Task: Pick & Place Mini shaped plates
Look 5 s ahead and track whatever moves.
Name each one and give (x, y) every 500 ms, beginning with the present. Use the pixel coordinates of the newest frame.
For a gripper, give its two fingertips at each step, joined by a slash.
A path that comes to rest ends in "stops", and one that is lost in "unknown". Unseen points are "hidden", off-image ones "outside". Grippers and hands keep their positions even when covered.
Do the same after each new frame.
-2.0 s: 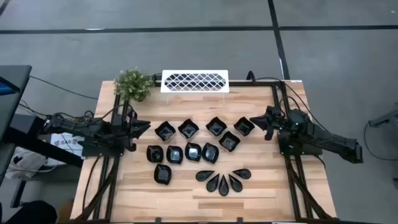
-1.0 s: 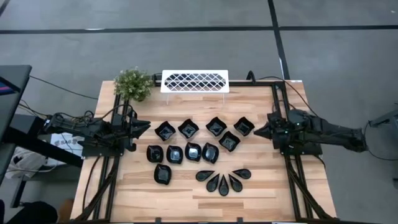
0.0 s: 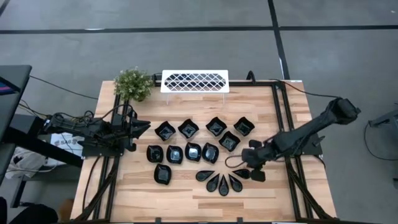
black teardrop plate: (243, 174) (243, 174) (243, 174) (243, 174) (242, 173) (240, 172) (232, 146) (222, 113) (214, 86) (215, 82) (215, 80)
right gripper: (250, 170)/(248, 167) (246, 176)/(245, 170) (244, 177)/(243, 171) (243, 176)/(243, 173) (243, 175)/(243, 173) (242, 174)/(241, 173) (233, 149)/(233, 147) (223, 117)/(223, 115) (215, 91)/(215, 88) (216, 86)/(215, 84) (216, 84)/(215, 82)

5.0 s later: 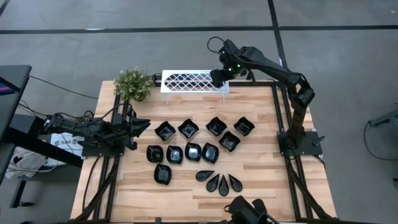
right gripper: (216, 84)/(215, 82) (217, 83)/(216, 81) (215, 84)/(214, 82) (215, 84)/(214, 82) (215, 84)/(213, 82) (215, 84)/(213, 82) (215, 85)/(213, 82) (215, 85)/(213, 82) (216, 86)/(213, 81) (220, 91)/(217, 86) (235, 129)/(232, 125)

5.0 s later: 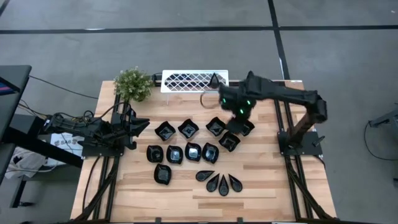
black teardrop plate: (236, 184) (236, 184) (236, 184) (236, 184) (236, 184) (236, 184) (236, 184) (235, 183) (235, 182) (236, 180) (234, 168)
right gripper: (235, 129)/(232, 125) (249, 169)/(246, 164) (241, 185)/(238, 180) (239, 186)/(237, 181) (238, 187)/(236, 182) (237, 187)/(235, 183) (237, 186)/(236, 183) (237, 186)/(235, 183) (236, 185)/(235, 183) (237, 183)/(236, 181) (235, 172)/(234, 170)

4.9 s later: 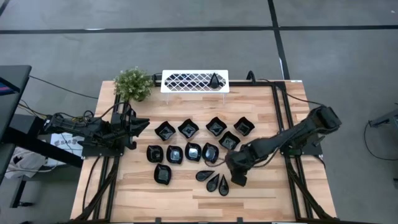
black teardrop plate: (236, 175) (224, 142) (214, 111) (214, 96) (213, 80) (213, 78) (214, 80) stops
right gripper: (238, 178)/(236, 176) (226, 147)/(225, 144) (217, 116)/(215, 113) (215, 100)/(214, 97) (214, 84)/(213, 82) (214, 81)/(213, 79) (215, 82)/(212, 79) (218, 83)/(215, 79) (226, 114)/(223, 110) (233, 156)/(229, 152) (234, 189)/(231, 184)

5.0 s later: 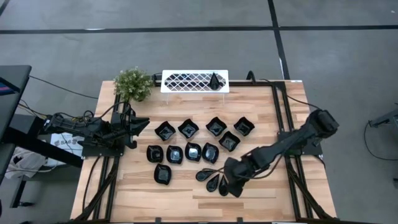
black teardrop plate: (224, 186) (224, 186) (224, 186) (224, 186) (224, 186) (224, 186) (224, 183) (223, 164) (215, 120) (214, 98) (214, 77)
right gripper: (234, 189)/(231, 184) (228, 190)/(225, 186) (226, 189)/(222, 185) (226, 189)/(223, 185) (226, 189)/(223, 186) (225, 188)/(224, 186) (226, 186)/(224, 184) (224, 168)/(223, 166) (216, 124)/(215, 122) (215, 103)/(214, 100) (215, 81)/(213, 78)

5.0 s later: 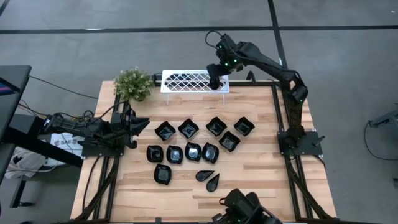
left gripper: (149, 118)/(150, 122) (149, 118)/(150, 122) (149, 118)/(150, 122) (149, 118)/(150, 122) (149, 118)/(150, 121) (149, 117)/(150, 121) (149, 116)/(150, 120) (150, 122)/(150, 126) (150, 126)/(150, 130) stops
right gripper: (215, 81)/(213, 78) (215, 81)/(214, 79) (215, 82)/(213, 80) (216, 83)/(213, 80) (217, 95)/(213, 91) (217, 109)/(213, 105) (217, 123)/(213, 119) (209, 165)/(206, 161) (212, 187)/(209, 182) stops

